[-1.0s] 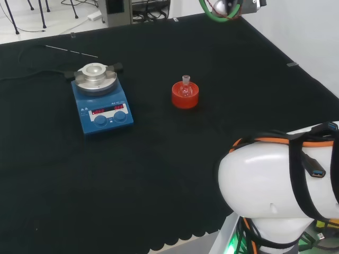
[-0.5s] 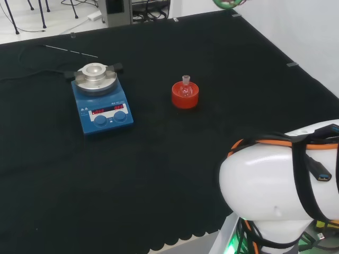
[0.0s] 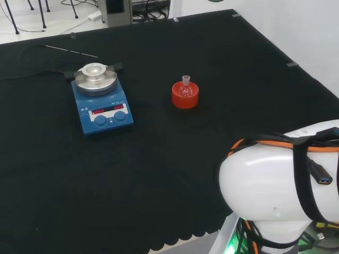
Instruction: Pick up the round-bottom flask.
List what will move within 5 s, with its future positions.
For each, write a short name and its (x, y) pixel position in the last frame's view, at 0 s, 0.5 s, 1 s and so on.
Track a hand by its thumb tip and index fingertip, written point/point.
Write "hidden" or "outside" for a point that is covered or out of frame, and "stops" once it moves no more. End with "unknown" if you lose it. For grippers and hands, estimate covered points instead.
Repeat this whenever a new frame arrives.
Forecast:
five-fingered robot hand: outside outside outside (190, 17)/(202, 2) (191, 27)/(203, 11) (193, 39)/(204, 21) (195, 52)/(206, 32) (194, 62)/(204, 42) (192, 71)/(202, 53) (190, 78)/(199, 60) (188, 82)/(196, 64)

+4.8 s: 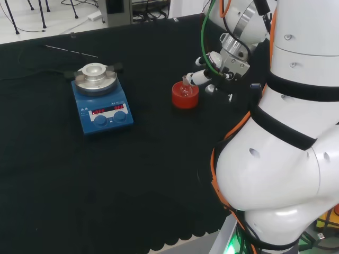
five-fingered robot hand: (189, 81)/(198, 63) (186, 82)/(194, 64) (185, 84)/(192, 66) (184, 88)/(190, 69) (185, 88)/(190, 69) (184, 88)/(189, 71) (182, 89)/(187, 72) (183, 88)/(185, 75) (183, 86)/(184, 77) (181, 85)/(183, 77) (180, 86)/(183, 77)

